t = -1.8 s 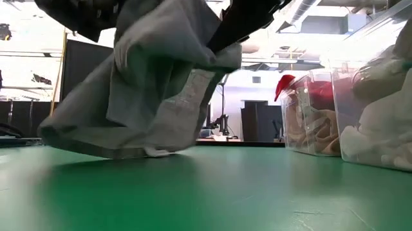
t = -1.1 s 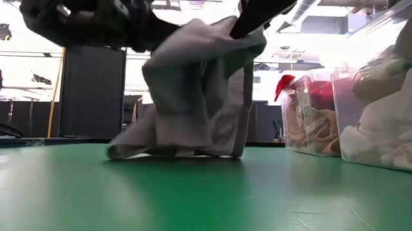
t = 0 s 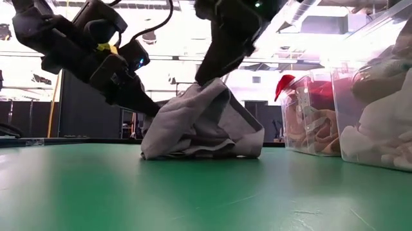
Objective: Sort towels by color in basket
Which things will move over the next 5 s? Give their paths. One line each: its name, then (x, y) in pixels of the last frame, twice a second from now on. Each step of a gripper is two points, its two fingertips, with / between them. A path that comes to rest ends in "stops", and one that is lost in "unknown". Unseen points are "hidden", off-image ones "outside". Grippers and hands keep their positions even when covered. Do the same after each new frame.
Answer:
grey towel: (203, 124) (193, 139) (198, 141) (199, 138) (225, 123) (251, 81) (278, 19) (311, 42) (322, 75) (327, 87) (324, 83)
robot's left gripper: (162, 117)/(162, 117) (155, 138)/(155, 138) (164, 152)/(164, 152) (169, 147)/(167, 147) (161, 104)/(154, 99) (134, 84)/(124, 76) (124, 103)/(113, 96) (124, 104)/(114, 97) (125, 103)/(115, 95) stops
robot's right gripper: (194, 79)/(199, 85) (185, 137)/(193, 133) (184, 175)/(194, 166) (187, 171)/(189, 169) (211, 150)/(212, 149) (247, 90)/(247, 89) (267, 25)/(268, 25) (314, 44)/(316, 44) (322, 108)/(324, 108) (327, 129)/(329, 128) (317, 122)/(325, 122)

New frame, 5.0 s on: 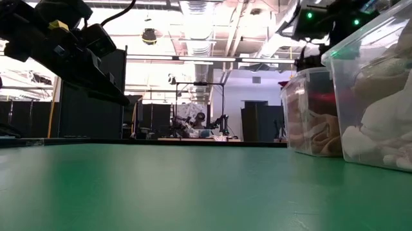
grey towel: (324, 83) (319, 76) (316, 69) (316, 67) (318, 73) (320, 81) (319, 81) (317, 79) stops
robot's left gripper: (126, 103)/(118, 96) (126, 103)/(118, 96) (126, 103)/(118, 96) (126, 103)/(118, 96) (128, 102)/(121, 96) (128, 103)/(121, 96) (128, 103)/(121, 96) (129, 102)/(122, 95) (138, 58)/(131, 50) (124, 49)/(116, 41) (118, 63)/(110, 55)
robot's right gripper: (317, 122)/(325, 122) (301, 82)/(311, 85) (304, 54)/(312, 60) (309, 34)/(316, 38) (313, 58)/(313, 58) (321, 107)/(321, 107) (318, 113)/(319, 113) (308, 56)/(309, 57) (333, 14)/(333, 15) (363, 13)/(361, 15) outside

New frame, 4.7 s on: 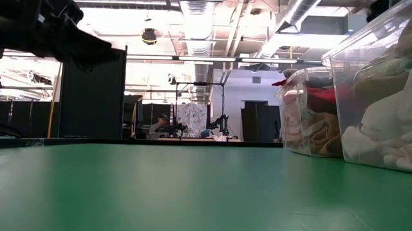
robot's left gripper: (120, 56)/(112, 48) (118, 57)/(110, 49) (115, 46)/(105, 35) (115, 43)/(105, 31) (115, 55)/(104, 45) (114, 59)/(104, 50) (116, 52)/(105, 42) (104, 96)/(92, 91) (101, 102)/(89, 98) stops
robot's right gripper: (379, 6)/(377, 8) outside outside outside outside (375, 6)/(373, 8) (373, 24)/(370, 26) (373, 35)/(371, 36) stops

